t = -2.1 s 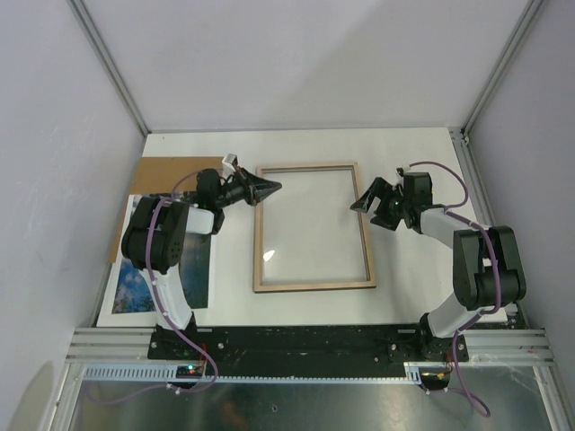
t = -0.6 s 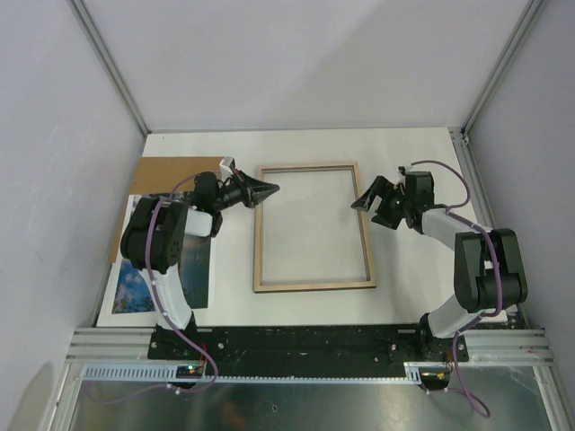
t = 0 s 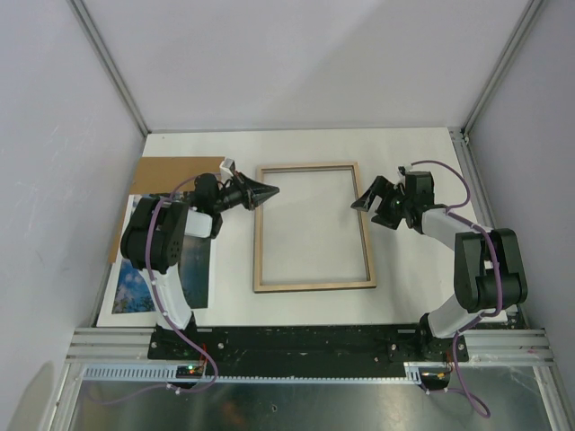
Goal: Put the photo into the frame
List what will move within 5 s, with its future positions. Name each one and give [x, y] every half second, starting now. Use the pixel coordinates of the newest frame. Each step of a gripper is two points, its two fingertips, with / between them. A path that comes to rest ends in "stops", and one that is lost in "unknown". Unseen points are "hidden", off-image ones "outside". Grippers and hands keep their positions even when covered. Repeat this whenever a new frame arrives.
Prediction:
robot's left gripper: [278, 189]/[278, 189] [279, 191]/[279, 191] [279, 192]/[279, 192] [280, 195]/[280, 195] [282, 194]/[282, 194] [285, 193]/[285, 193] [285, 194]/[285, 194] [286, 195]/[286, 195] [286, 197]/[286, 197] [286, 199]/[286, 199] [286, 202]/[286, 202]

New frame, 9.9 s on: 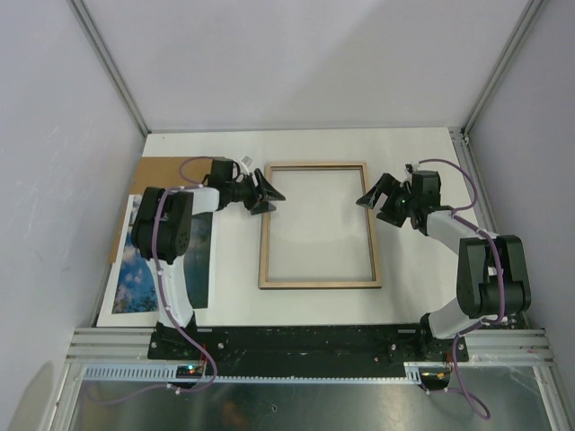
wooden picture frame: [319, 224] [319, 224] [319, 224] [319, 224] [319, 224] [322, 223] [343, 221] [363, 222] stops
clear glass pane: [319, 224] [319, 224] [319, 224] [319, 224] [319, 224] [322, 223] [343, 221] [363, 222] stops
robot's left gripper: [276, 208]/[284, 198] [269, 209]/[279, 200] [265, 212]/[276, 203] [258, 212]/[263, 209] [249, 218]/[249, 218] [264, 222]/[264, 222] [287, 217]/[287, 217] [307, 223]/[307, 223] [256, 199]/[262, 197] [181, 224]/[189, 214] [165, 247]/[175, 231]
robot's right gripper: [358, 202]/[377, 215] [358, 202]/[377, 215] [358, 202]/[377, 215] [358, 204]/[379, 216] [360, 210]/[383, 220] [363, 211]/[387, 222] [367, 208]/[390, 218] [369, 206]/[393, 217] [334, 201]/[359, 207] [243, 224]/[262, 224] [212, 256]/[229, 255]

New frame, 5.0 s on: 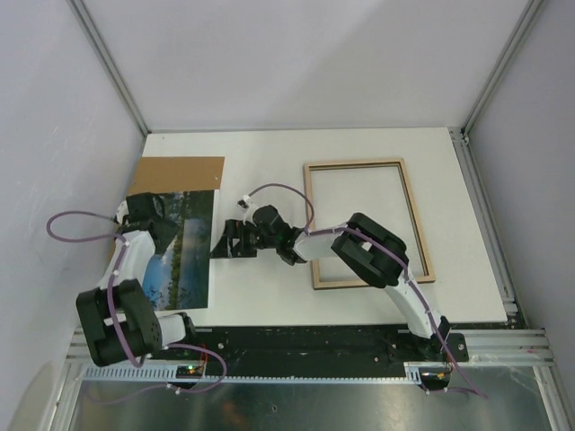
landscape photo with white back: [167, 250] [167, 250] [167, 250] [167, 250] [166, 250] [166, 249] [165, 249] [178, 241] [211, 219] [261, 184] [313, 154]
robot's left gripper: [164, 249]/[174, 233] [166, 253]/[175, 237] [167, 252]/[176, 236] [168, 250]/[177, 235] [170, 248]/[179, 233] [171, 247]/[180, 233] [172, 247]/[181, 232] [170, 230]/[184, 211] [207, 183]/[227, 170] [228, 156]/[248, 143] [244, 152]/[265, 140]
robot's right gripper: [211, 256]/[228, 255] [200, 259]/[219, 258] [199, 254]/[218, 255] [197, 250]/[215, 253] [206, 249]/[217, 252] [202, 249]/[213, 253] [210, 255]/[210, 255] [219, 245]/[219, 245] [249, 215]/[249, 215] [279, 197]/[279, 197] [325, 169]/[325, 169]

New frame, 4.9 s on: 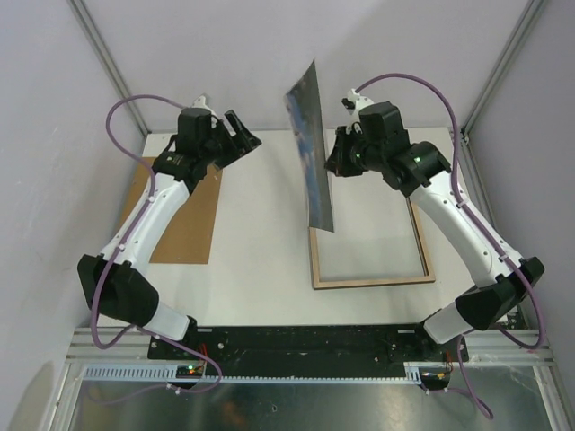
landscape photo with white back: [311, 148] [333, 169] [344, 159] [326, 187] [308, 200] [316, 206] [320, 209] stops
robot's left gripper: [239, 154]/[260, 142] [263, 151]/[284, 139] [266, 153]/[287, 140] [247, 175]/[266, 161] [237, 215]/[252, 198] [243, 231]/[255, 213] [273, 238]/[284, 222] [283, 241]/[294, 224] [292, 242]/[301, 224] [297, 239]/[303, 227] [301, 235]/[301, 235]
robot's right gripper: [326, 166]/[326, 166] [347, 169]/[347, 169] [383, 160]/[383, 160] [317, 182]/[317, 182] [283, 217]/[291, 211] [291, 198]/[309, 192] [335, 176]/[354, 176] [347, 171]/[365, 172] [347, 168]/[365, 169] [350, 169]/[367, 170] [354, 168]/[371, 169]

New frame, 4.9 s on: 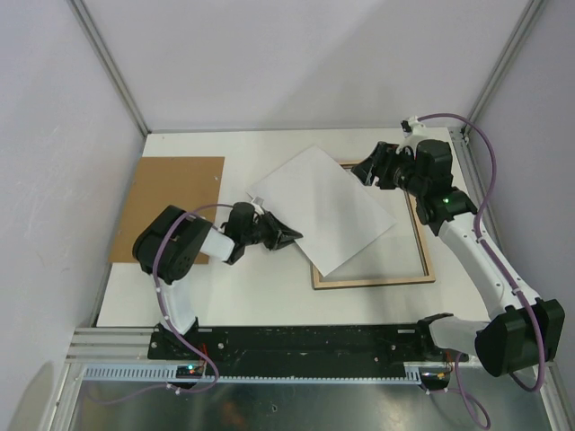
wooden picture frame: [364, 222] [364, 222] [364, 222] [364, 222] [364, 222] [360, 222] [348, 223] [336, 224] stops
clear glass pane: [364, 222] [364, 222] [364, 222] [364, 222] [364, 222] [360, 222] [348, 223] [336, 224] [334, 224] [333, 224] hidden
landscape photo with white back: [322, 209] [327, 204] [331, 215] [335, 220] [336, 220] [336, 220] [337, 221] stops
robot's left gripper: [301, 236]/[301, 235] [302, 222]/[302, 222] [298, 239]/[298, 239] [301, 236]/[301, 236] [301, 237]/[301, 237] [300, 238]/[300, 238] [301, 236]/[301, 236] [301, 235]/[301, 235] [302, 236]/[302, 236] [295, 235]/[304, 231] [269, 218]/[282, 215]
robot's right gripper: [353, 168]/[371, 169] [356, 167]/[373, 168] [362, 165]/[380, 167] [385, 167]/[403, 175] [423, 193]/[433, 200] [426, 216]/[427, 217] [406, 219]/[406, 219] [395, 218]/[395, 218] stops

